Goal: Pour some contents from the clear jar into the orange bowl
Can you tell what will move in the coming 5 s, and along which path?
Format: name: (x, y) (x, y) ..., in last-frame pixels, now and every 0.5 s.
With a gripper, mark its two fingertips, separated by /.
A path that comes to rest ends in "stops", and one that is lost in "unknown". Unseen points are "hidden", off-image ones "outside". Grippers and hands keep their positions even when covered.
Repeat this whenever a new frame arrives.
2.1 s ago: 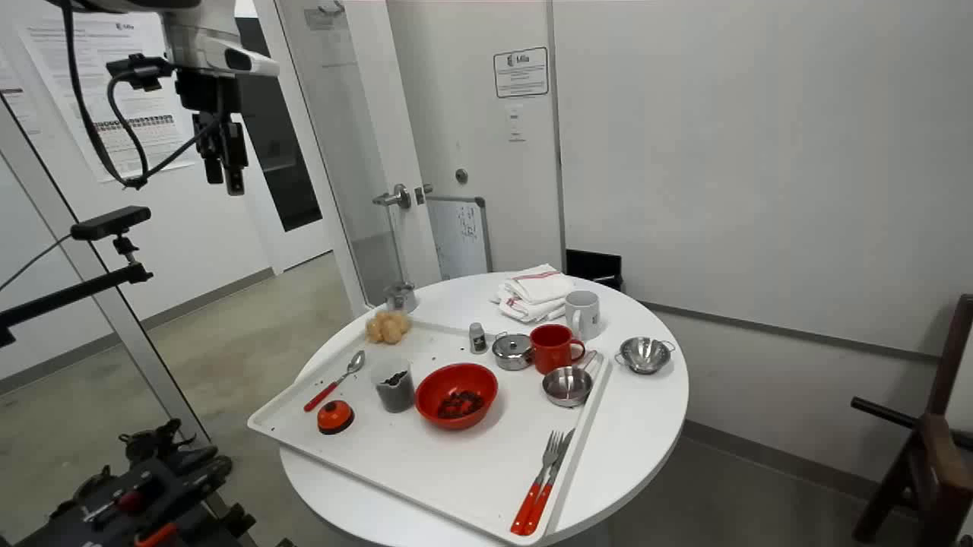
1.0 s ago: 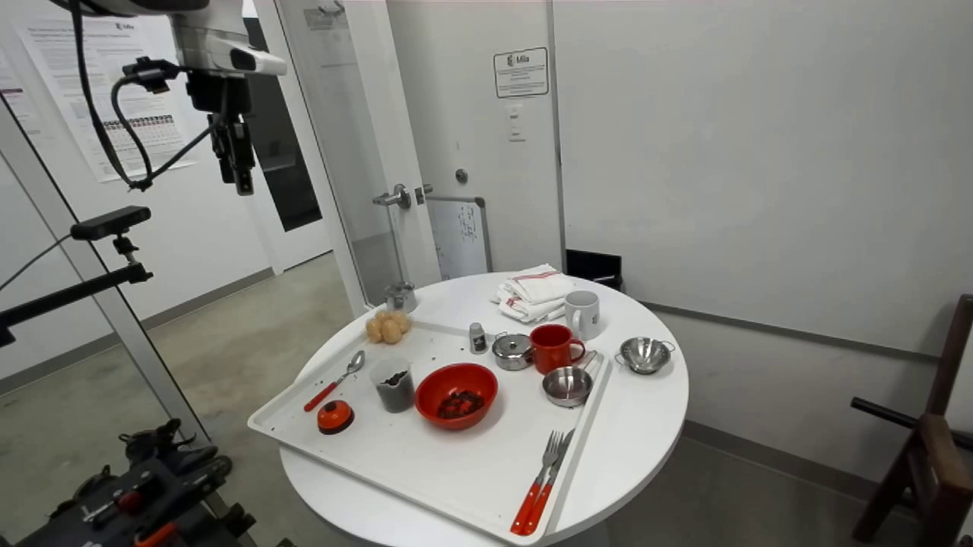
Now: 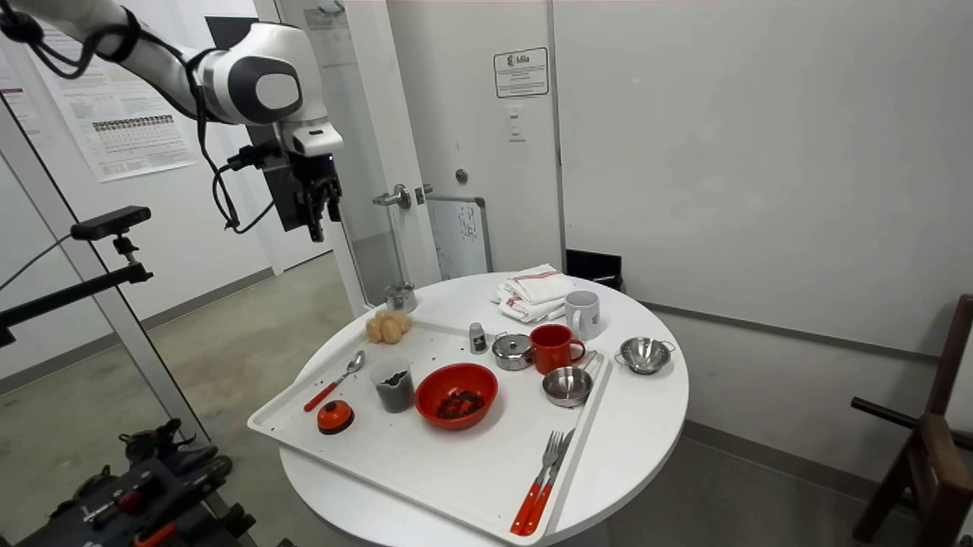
gripper: (321, 241)/(337, 222) (325, 249)/(348, 230) (329, 278)/(364, 261) (334, 312)/(377, 301) (333, 319)/(377, 310) (332, 349)/(375, 344) (350, 357)/(393, 352) (352, 362)/(394, 356) (366, 368)/(392, 364) (374, 369)/(386, 367) (374, 366)/(386, 364)

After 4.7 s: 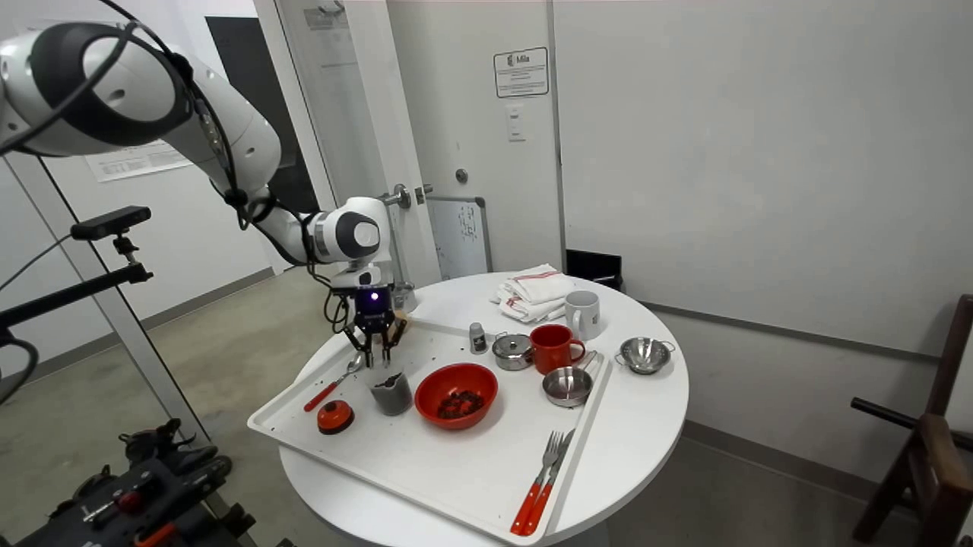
clear jar with dark contents: (389, 387) (389, 376) (402, 357) (416, 342) (426, 341) (420, 345) (415, 349) (413, 351) (416, 350) (418, 350) (409, 348)
gripper: (374, 369)/(386, 367) (375, 358)/(388, 357) (382, 328)/(395, 327) (397, 323)/(409, 322) (403, 322)/(413, 320) (390, 330)/(400, 327) (389, 333)/(399, 330) (389, 333)/(399, 330) (391, 333)/(401, 330) (396, 331)/(405, 328) (388, 331)/(396, 328)

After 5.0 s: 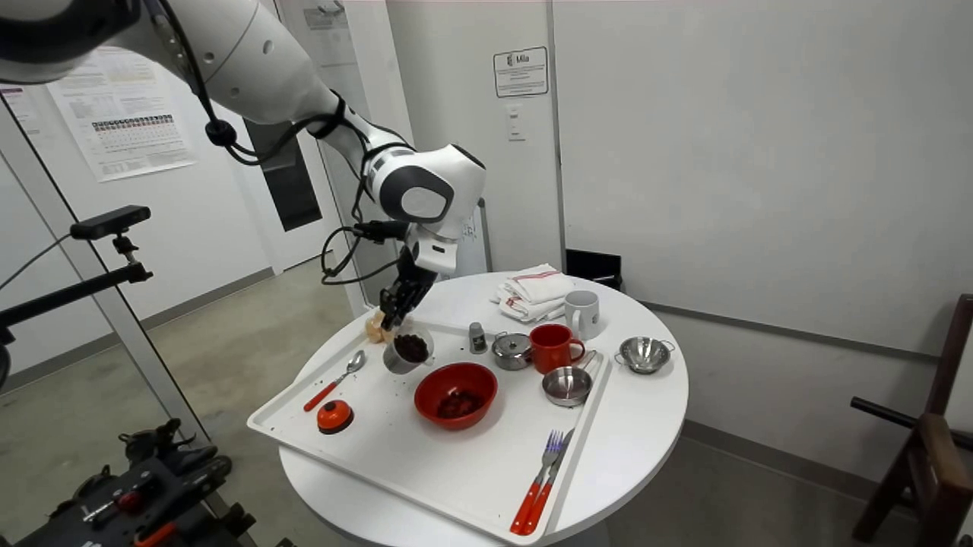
clear jar with dark contents: (409, 348) (411, 351) (399, 352) (383, 349) (383, 345) (382, 343) (386, 339) (389, 335) (387, 332) stops
gripper: (388, 331)/(396, 328) (391, 336)/(399, 331) (381, 339)/(388, 333) (364, 336)/(370, 329) (367, 328)/(373, 322) (370, 324)/(375, 319) (385, 320)/(390, 315) (383, 317)/(387, 312) stops

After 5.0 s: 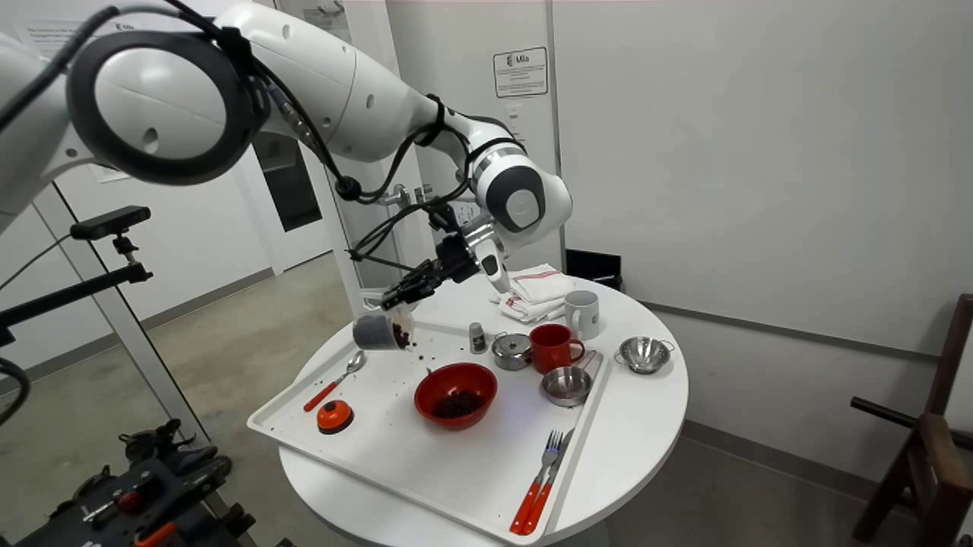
clear jar with dark contents: (383, 330) (381, 327) (378, 324) (380, 326) (405, 327) (406, 319) (404, 311) (402, 326) (400, 349) (392, 373) (389, 384)
gripper: (382, 311)/(384, 306) (381, 309)/(383, 303) (378, 306)/(379, 299) (380, 307)/(381, 300) (401, 310)/(404, 305) (398, 304)/(403, 302) (385, 288)/(392, 287) (380, 304)/(388, 302) (380, 336)/(391, 333) (370, 357)/(381, 355) (369, 369)/(386, 366)

